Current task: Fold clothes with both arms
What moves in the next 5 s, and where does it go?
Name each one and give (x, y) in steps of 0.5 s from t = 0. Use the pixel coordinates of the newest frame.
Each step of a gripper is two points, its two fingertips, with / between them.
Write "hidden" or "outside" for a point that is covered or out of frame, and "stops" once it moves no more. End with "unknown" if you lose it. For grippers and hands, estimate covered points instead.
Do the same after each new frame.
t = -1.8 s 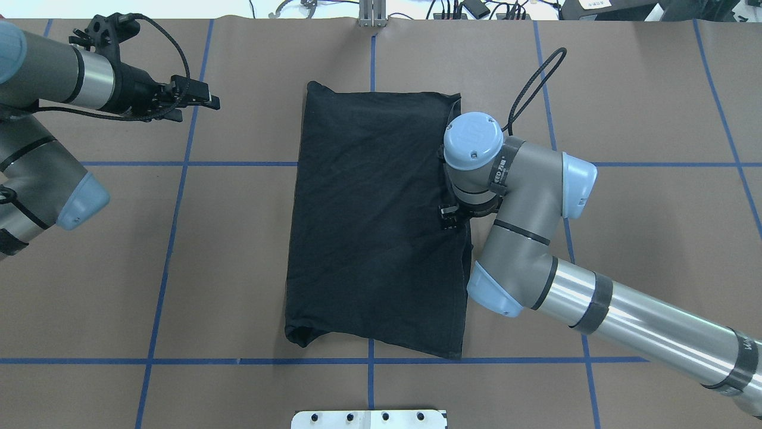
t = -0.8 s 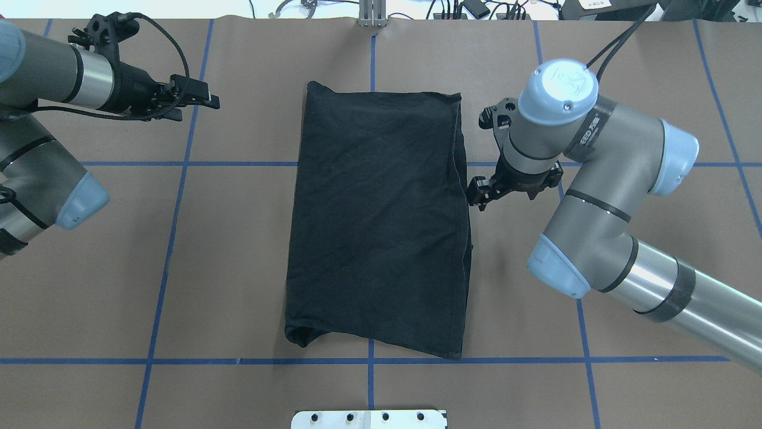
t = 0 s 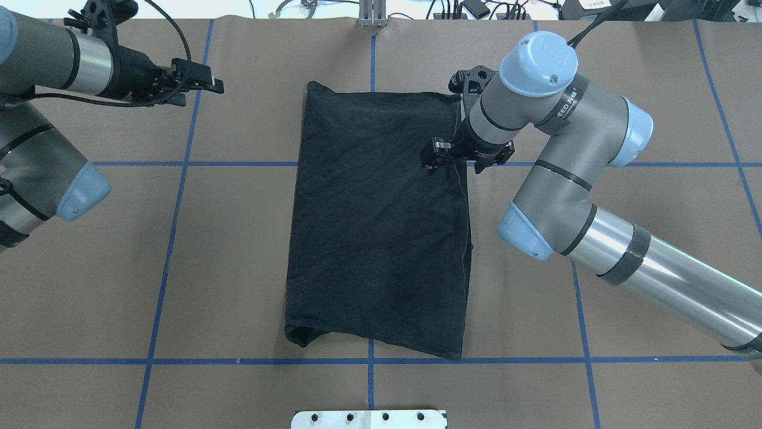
robot's left gripper: (187, 100)/(222, 89) (184, 104)/(219, 92) (182, 115)/(216, 104) stops
robot's right gripper: (434, 173)/(477, 170) (393, 182)/(437, 198) (388, 238)/(430, 260) (405, 277)/(447, 297) (413, 304)/(455, 322) (412, 319)/(455, 336) (413, 320)/(456, 337) (414, 320)/(455, 337) (416, 322)/(453, 336) (417, 320)/(455, 336) (417, 318)/(460, 335)

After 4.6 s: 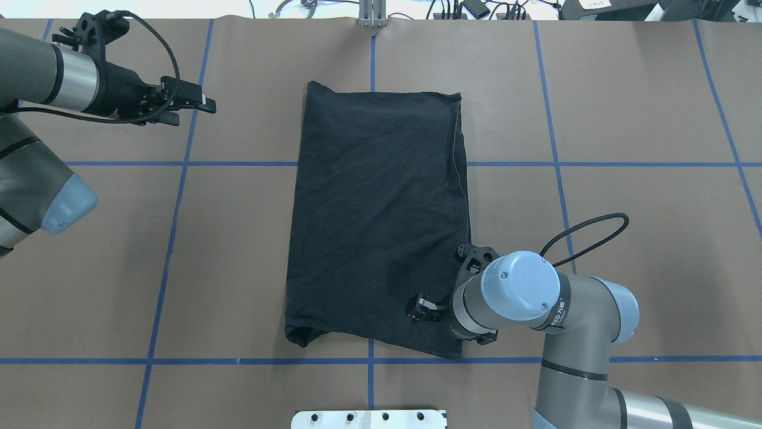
robot's left gripper: (181, 119)/(215, 108) (181, 119)/(215, 108) (181, 119)/(215, 108) (182, 119)/(216, 108) (182, 119)/(216, 108) (182, 119)/(216, 108) (182, 119)/(216, 108) (182, 119)/(216, 108) (185, 120)/(219, 108) (231, 183)/(265, 167) (266, 269)/(302, 253)
robot's right gripper: (417, 320)/(455, 335) (417, 318)/(460, 335) (418, 319)/(461, 336) (419, 321)/(462, 338) (420, 321)/(463, 338) (422, 322)/(461, 337) (428, 325)/(452, 334) (438, 328)/(440, 329) (437, 318)/(439, 319) (433, 309)/(435, 310) (431, 307)/(433, 308)

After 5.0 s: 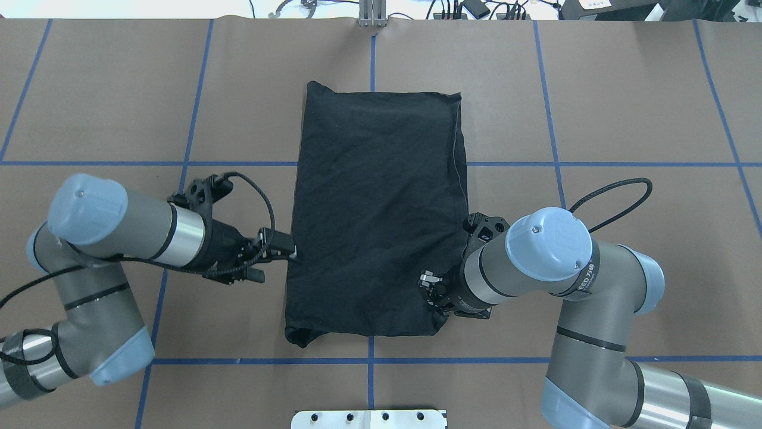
black garment: (376, 216) (376, 216) (376, 216) (376, 216) (377, 216) (377, 216) (381, 223) (385, 239) (389, 245) (392, 210) (391, 201)
robot's left gripper: (266, 268)/(302, 251) (270, 316)/(308, 299) (276, 333)/(313, 317) (284, 340)/(316, 327) (298, 336)/(309, 331) (304, 324)/(305, 323) (300, 329)/(301, 328) (293, 360)/(294, 360) (295, 350)/(296, 350) (313, 263)/(314, 262) (316, 174)/(318, 173)
robot's right gripper: (431, 307)/(433, 308) (432, 306)/(434, 307) (432, 305)/(434, 306) (432, 304)/(434, 305) (431, 303)/(433, 304) (429, 306)/(431, 307) (438, 320)/(440, 321) (464, 353)/(466, 354) (477, 317)/(479, 318) (467, 238)/(469, 239) (456, 184)/(458, 185)

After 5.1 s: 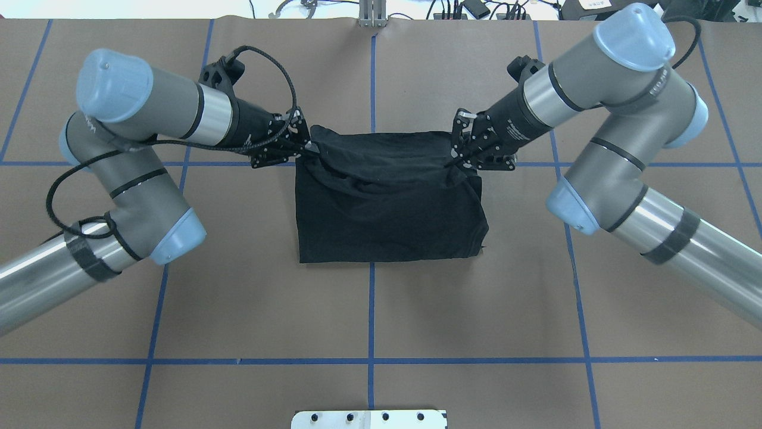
black garment: (389, 198) (390, 185) stops
robot's left gripper: (317, 158)/(318, 157) (316, 126)/(317, 125) (315, 121)/(316, 120) (313, 121)/(314, 120) (318, 117)/(326, 109) (290, 105)/(319, 76) (250, 98)/(279, 70) (228, 93)/(258, 65) (222, 80)/(251, 51) (225, 75)/(256, 46) (227, 74)/(258, 44)
robot's right gripper: (450, 172)/(451, 173) (450, 135)/(452, 137) (443, 122)/(444, 123) (441, 121)/(442, 122) (437, 113)/(448, 123) (419, 88)/(451, 118) (387, 121)/(423, 146) (388, 135)/(427, 151) (388, 152)/(428, 165) (394, 152)/(433, 164) (413, 137)/(452, 147)

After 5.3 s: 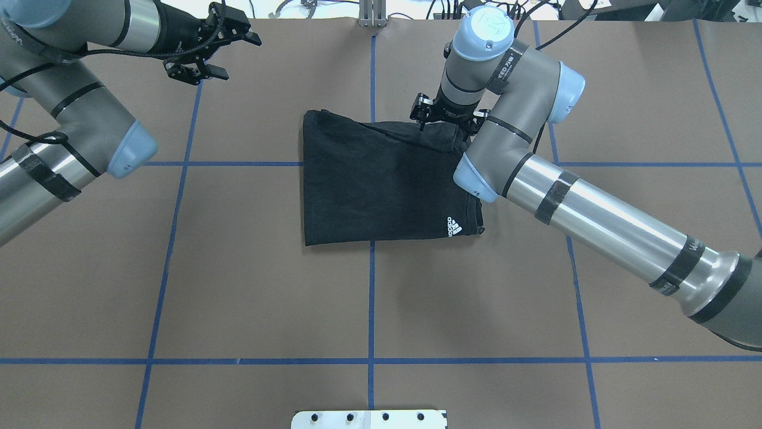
robot's left gripper: (229, 73)/(259, 42) (227, 74)/(257, 43) (195, 88)/(226, 60) (145, 101)/(176, 77) (135, 107)/(166, 84) (132, 110)/(164, 87) stops
robot's right gripper: (422, 130)/(461, 139) (427, 114)/(466, 124) (395, 110)/(436, 120) (367, 137)/(409, 144) (373, 146)/(415, 151) (382, 146)/(424, 148) (388, 147)/(428, 148) (391, 143)/(424, 144) (402, 134)/(426, 135) (391, 142)/(415, 143) (405, 141)/(414, 141)

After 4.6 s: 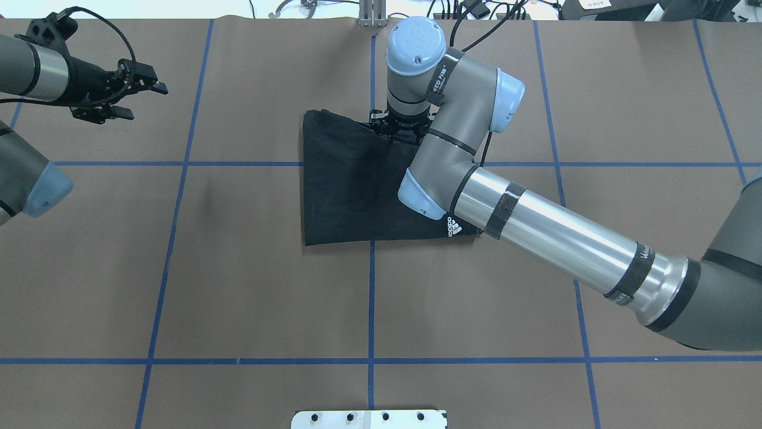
robot's left gripper: (134, 114)/(166, 91) (135, 113)/(166, 90) (134, 113)/(166, 90) (135, 113)/(166, 90) (136, 113)/(167, 90) (135, 112)/(167, 89) (135, 112)/(167, 88) (132, 108)/(165, 87) (101, 86)/(138, 76) (40, 78)/(78, 80) outside
robot's right gripper: (391, 143)/(414, 144) (407, 140)/(416, 140) (411, 138)/(419, 139) (403, 146)/(412, 147) (407, 146)/(415, 147) (417, 140)/(425, 140) (429, 127)/(436, 127) (455, 85)/(460, 85) (518, 50)/(523, 50) (586, 54)/(625, 57) (681, 91)/(724, 93)

